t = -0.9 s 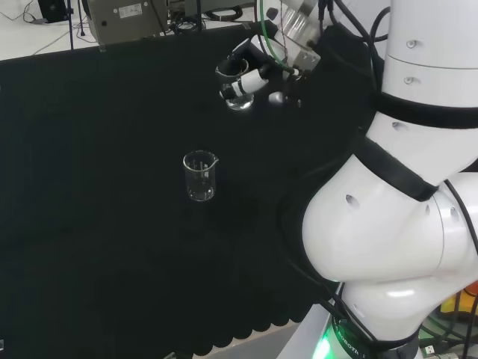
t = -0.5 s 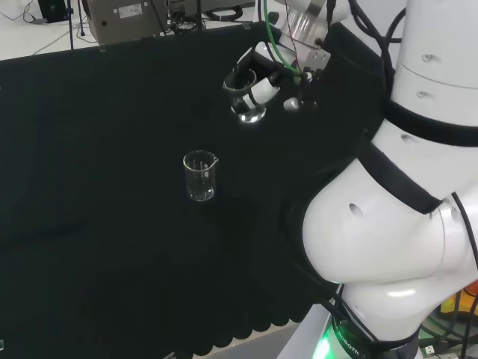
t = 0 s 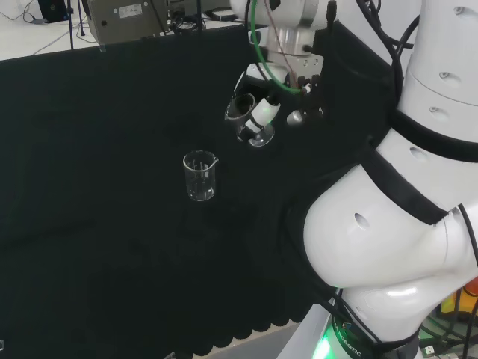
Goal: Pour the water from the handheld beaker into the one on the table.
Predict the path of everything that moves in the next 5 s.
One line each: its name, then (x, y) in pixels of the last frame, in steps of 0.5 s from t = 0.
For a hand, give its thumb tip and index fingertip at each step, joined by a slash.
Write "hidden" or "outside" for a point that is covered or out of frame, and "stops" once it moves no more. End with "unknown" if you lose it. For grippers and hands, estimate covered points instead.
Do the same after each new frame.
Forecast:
clear glass beaker: (249, 120) (243, 133) (235, 139) (232, 142) (230, 143) (228, 142) (226, 141) (224, 141) stops
white and black robot hand: (243, 137)/(235, 101) (236, 151)/(225, 115) (230, 158)/(217, 124) (227, 161)/(214, 129) (225, 162)/(212, 131) (223, 162)/(211, 131) (221, 161)/(209, 132) (219, 161)/(207, 132) stops

